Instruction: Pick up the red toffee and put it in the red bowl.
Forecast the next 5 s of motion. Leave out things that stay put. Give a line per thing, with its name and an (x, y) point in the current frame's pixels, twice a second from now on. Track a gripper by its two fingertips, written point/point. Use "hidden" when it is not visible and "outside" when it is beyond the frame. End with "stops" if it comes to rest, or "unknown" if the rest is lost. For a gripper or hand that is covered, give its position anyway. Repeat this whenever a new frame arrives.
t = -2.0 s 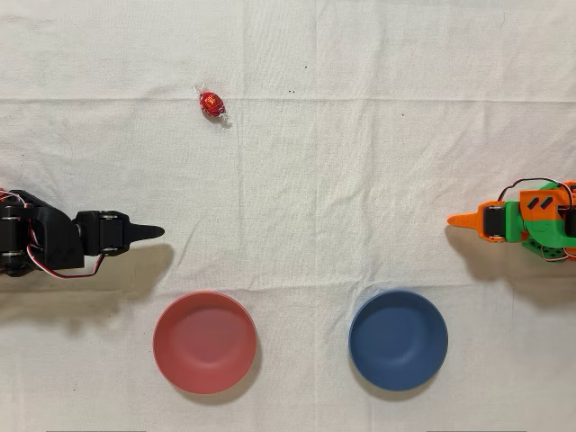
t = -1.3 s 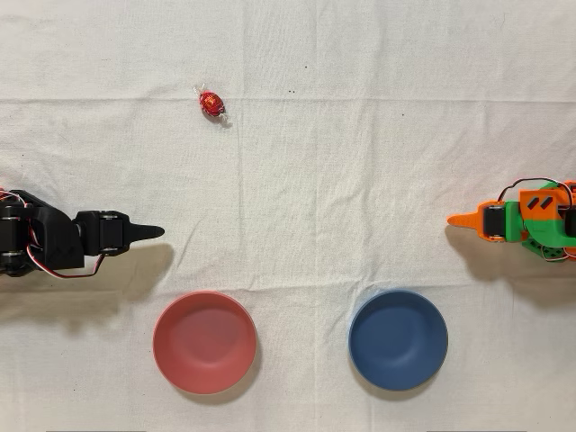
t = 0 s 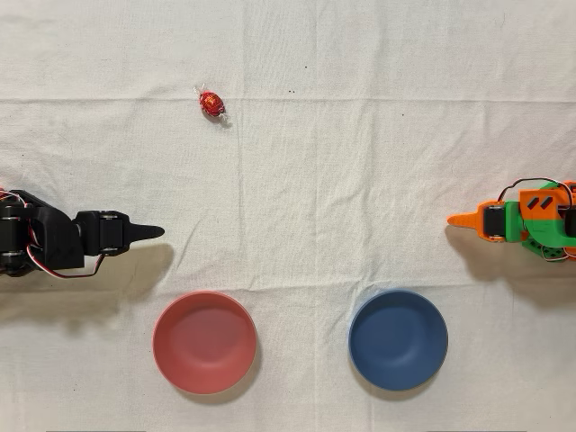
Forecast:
gripper: (161, 231)/(161, 231) (161, 231)/(161, 231) (155, 233)/(155, 233) (155, 235)/(155, 235) (164, 166)/(164, 166) (175, 102)/(175, 102) (186, 99)/(186, 99) (196, 92)/(210, 69) (187, 105)/(204, 74) (194, 112)/(210, 84) (201, 113)/(216, 85)

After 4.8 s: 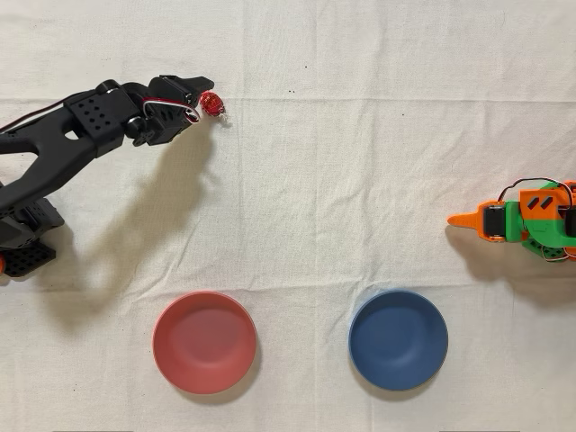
red wrapped toffee: (212, 104) (213, 104) (215, 104) (215, 105) (206, 112) (195, 137) (198, 173) (206, 229) (208, 302) (203, 339) (198, 349)
gripper: (198, 114)/(213, 86) (206, 117)/(220, 90) (213, 112)/(224, 89) (213, 111)/(220, 99) (206, 120)/(212, 109) (186, 133)/(193, 122) (194, 171)/(202, 161) (213, 226)/(222, 217) (212, 303)/(223, 296) (200, 351)/(211, 347) (199, 351)/(210, 348)

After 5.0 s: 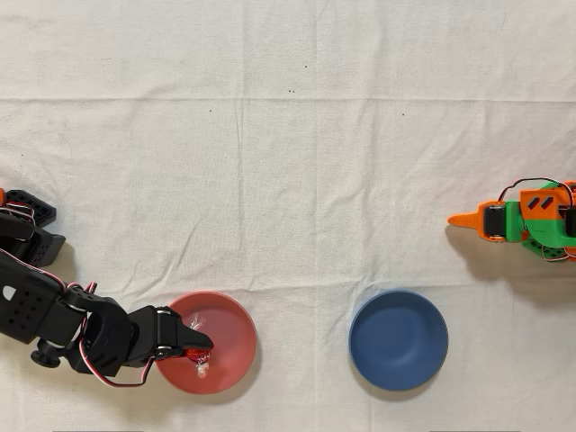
red wrapped toffee: (198, 349) (209, 343) (221, 338) (232, 332) stops
gripper: (199, 351)/(210, 348) (203, 357)/(214, 354) (201, 360)/(231, 352) (200, 359)/(232, 350) (195, 342)/(223, 332) (189, 265)/(190, 265) (171, 244)/(171, 244) (184, 234)/(184, 234) (178, 228)/(178, 228) (161, 228)/(161, 228) (161, 228)/(161, 228)

